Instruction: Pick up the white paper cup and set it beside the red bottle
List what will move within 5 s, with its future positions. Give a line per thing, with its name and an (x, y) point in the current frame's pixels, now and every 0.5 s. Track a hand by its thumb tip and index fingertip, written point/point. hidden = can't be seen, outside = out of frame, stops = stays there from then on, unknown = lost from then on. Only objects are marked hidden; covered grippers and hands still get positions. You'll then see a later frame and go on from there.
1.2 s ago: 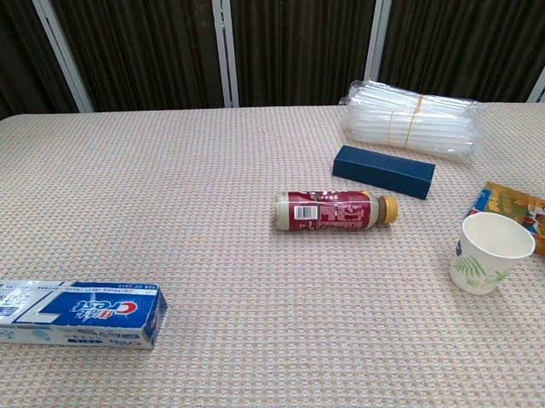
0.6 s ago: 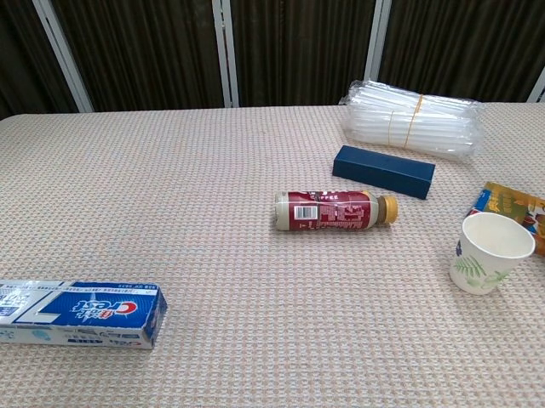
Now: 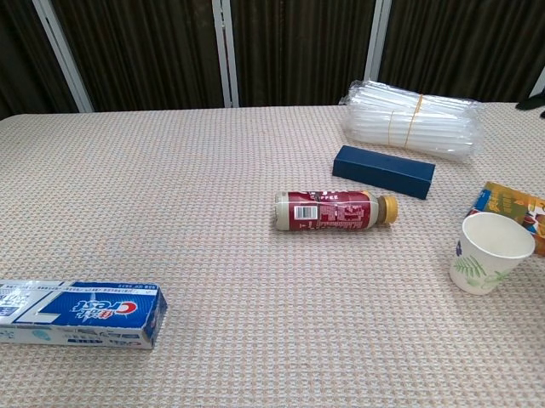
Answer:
white paper cup with leaf print: (489, 252) (489, 252) (489, 252) (487, 252) (461, 243) (432, 236) (435, 232) (448, 224) (446, 227) (430, 222) (401, 213)
five-fingered robot hand: (543, 217)/(516, 107) (535, 275)/(458, 175) (512, 277)/(453, 200) (505, 272)/(460, 213) (475, 258)/(447, 210) (443, 252)/(425, 205) (443, 256)/(421, 202) (451, 258)/(417, 189) (439, 257)/(419, 213) (419, 248)/(406, 207) (383, 224)/(387, 184)

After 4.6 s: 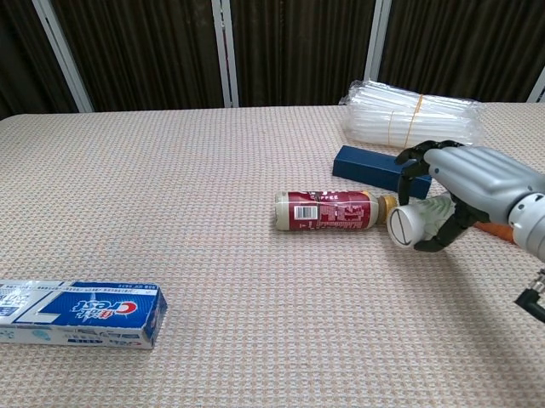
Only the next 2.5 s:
white paper cup with leaf print: (426, 220) (395, 211) (403, 217) (418, 219) (425, 224) (425, 224)
five-fingered robot hand: (415, 247)/(403, 205) (375, 218)/(384, 179) (381, 218)/(398, 182) (413, 219)/(423, 180) (430, 212)/(445, 145) (499, 172)/(497, 76)

